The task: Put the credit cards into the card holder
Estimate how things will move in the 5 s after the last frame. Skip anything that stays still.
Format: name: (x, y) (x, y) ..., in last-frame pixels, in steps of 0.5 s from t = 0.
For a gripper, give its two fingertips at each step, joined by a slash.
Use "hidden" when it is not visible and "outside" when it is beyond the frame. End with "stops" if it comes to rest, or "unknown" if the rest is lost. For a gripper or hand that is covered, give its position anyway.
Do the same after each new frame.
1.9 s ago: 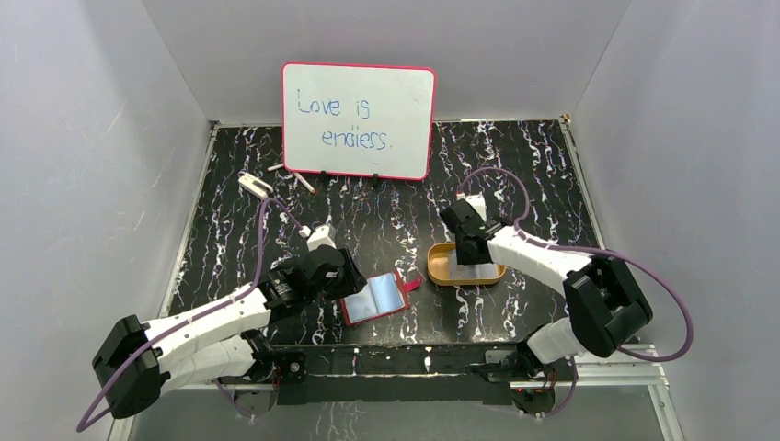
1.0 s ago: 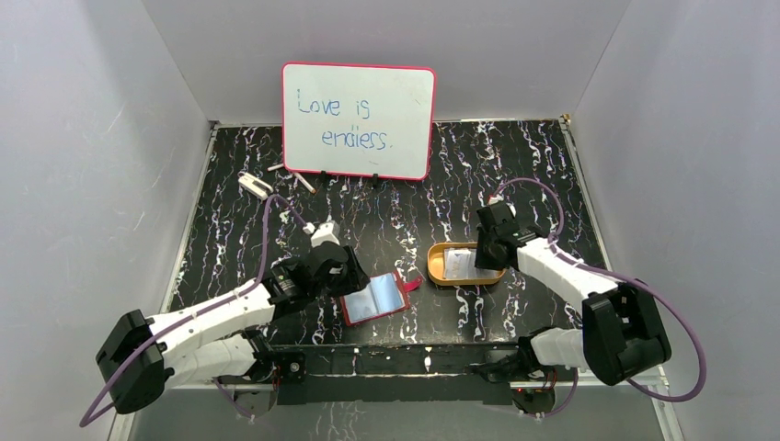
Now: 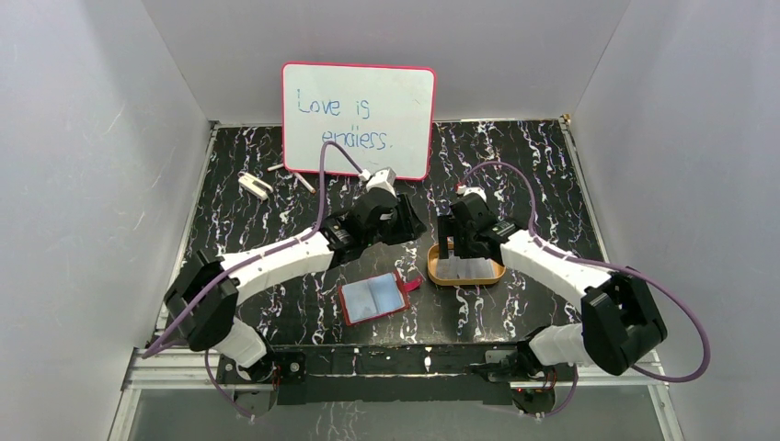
silver credit card: (466, 264) (466, 264) (466, 264) (466, 264) (466, 264) (466, 264) (466, 264) (466, 264) (460, 259) (409, 218) (394, 232)
robot's left gripper: (411, 229)/(424, 226) (393, 235)/(406, 231) (396, 240)/(409, 237) (420, 238)/(431, 235) (447, 254)/(458, 251) (451, 263)/(462, 261) (457, 263)/(464, 261) (462, 262)/(464, 261) (456, 253)/(457, 253) (401, 216)/(402, 215) (381, 231)/(382, 230)
robot's right gripper: (444, 252)/(476, 250) (450, 261)/(479, 258) (472, 262)/(483, 261) (479, 263)/(483, 263) (477, 263)/(480, 263) (477, 263)/(480, 263) (477, 263)/(479, 263) (476, 262)/(480, 262) (468, 230)/(491, 231) (442, 227)/(460, 222) (416, 233)/(421, 230)

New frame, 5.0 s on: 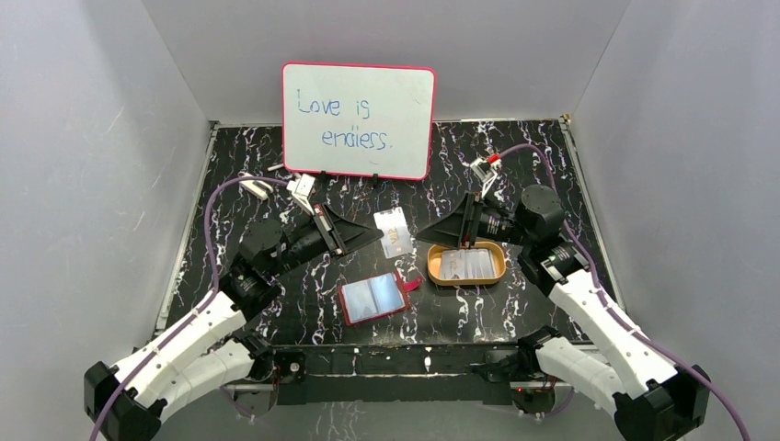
silver credit card: (394, 233) (396, 231) (395, 235) (393, 236) (384, 258) (386, 284) (382, 289) (380, 290) (380, 293) stops
robot's left gripper: (382, 231)/(382, 231) (385, 231)/(386, 231) (384, 236)/(384, 235) (380, 239)/(381, 238) (318, 256)/(336, 247) (310, 300)/(328, 291) (329, 297)/(343, 288) (331, 301)/(345, 293) stops
robot's right gripper: (416, 233)/(420, 230) (397, 245)/(398, 244) (395, 241)/(396, 239) (395, 239)/(395, 239) (384, 260)/(384, 260) (389, 285)/(389, 285) (382, 289)/(382, 289) (379, 289)/(379, 289) (379, 292)/(379, 292) (375, 295)/(375, 295) (373, 298)/(373, 298)

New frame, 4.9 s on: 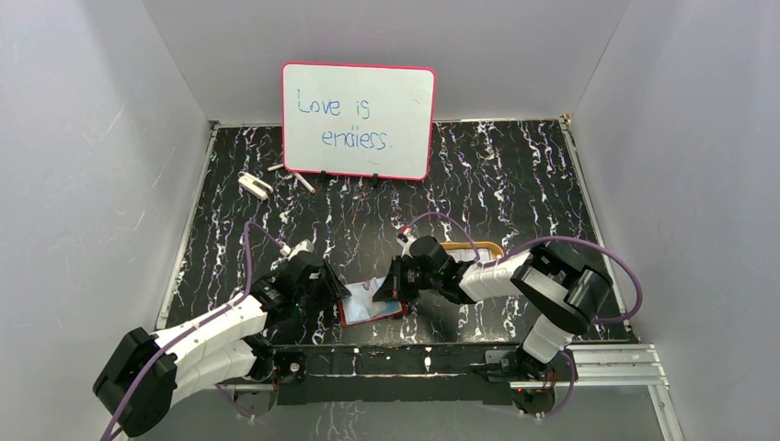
silver credit card: (377, 296) (376, 297) (375, 297) (374, 297) (373, 298) (372, 299) (372, 301) (370, 302) (365, 303) stops
robot's right gripper: (374, 298)/(374, 298) (376, 299)/(376, 299) (377, 297)/(377, 297) (375, 298)/(375, 298) (372, 300)/(372, 300) (369, 300)/(373, 302) (371, 298)/(383, 301) (370, 300)/(382, 301) (363, 303)/(375, 302) stops

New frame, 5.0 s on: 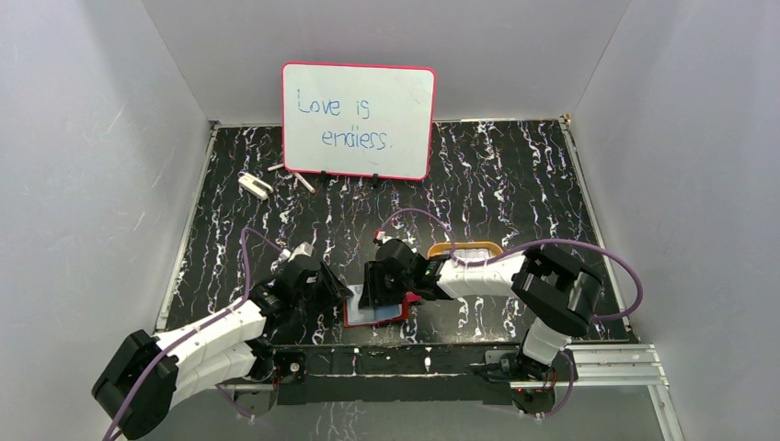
silver credit card: (362, 303) (361, 305) (361, 305) (361, 305) (361, 305) (356, 306) (363, 306) (370, 303) (380, 301) hidden hidden
red card holder: (375, 305) (375, 306) (375, 305) (375, 305) (375, 305) (371, 305) (379, 305) (386, 304) (394, 302) stops
robot's left gripper: (343, 300)/(352, 294) (332, 302)/(342, 296) (330, 291)/(341, 285) (328, 295)/(339, 289) (325, 301)/(336, 294) (331, 312)/(343, 303) (345, 310)/(355, 302) (360, 304)/(368, 299) (376, 288)/(383, 284) (389, 298)/(398, 296) (393, 300)/(401, 298)
robot's right gripper: (359, 305)/(371, 304) (365, 297)/(380, 295) (412, 290)/(423, 290) (418, 293)/(431, 294) (418, 294)/(418, 294) (409, 289)/(409, 289) (408, 293)/(408, 293) (411, 295)/(411, 295) (411, 295)/(411, 295) (412, 294)/(412, 294) (419, 294)/(419, 294)

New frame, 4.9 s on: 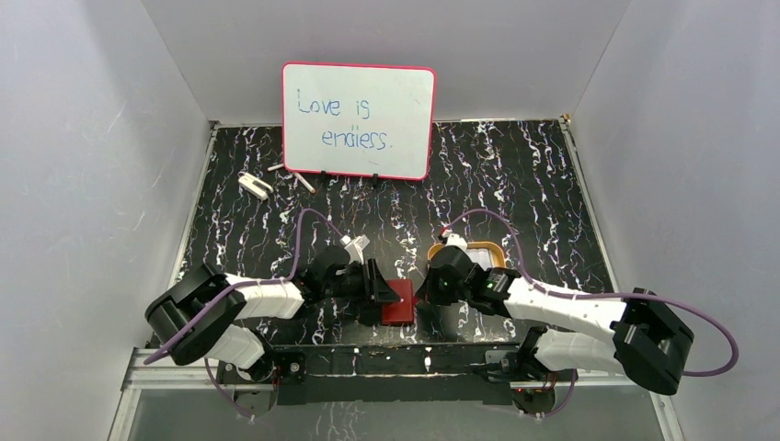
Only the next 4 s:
red card holder: (397, 302) (398, 302) (394, 300) (382, 295) (376, 292) stops
robot's left gripper: (392, 301)/(400, 298) (394, 299)/(401, 297) (389, 297)/(396, 295) (373, 293)/(381, 291) (369, 297)/(375, 296) (366, 296)/(368, 295) stops
robot's right gripper: (419, 294)/(419, 294) (415, 298)/(415, 298) (405, 296)/(405, 296) (392, 288)/(392, 288) (385, 283)/(385, 283) (384, 284)/(386, 283) (386, 279)/(393, 278) (391, 275)/(392, 275) (391, 274)/(393, 274)

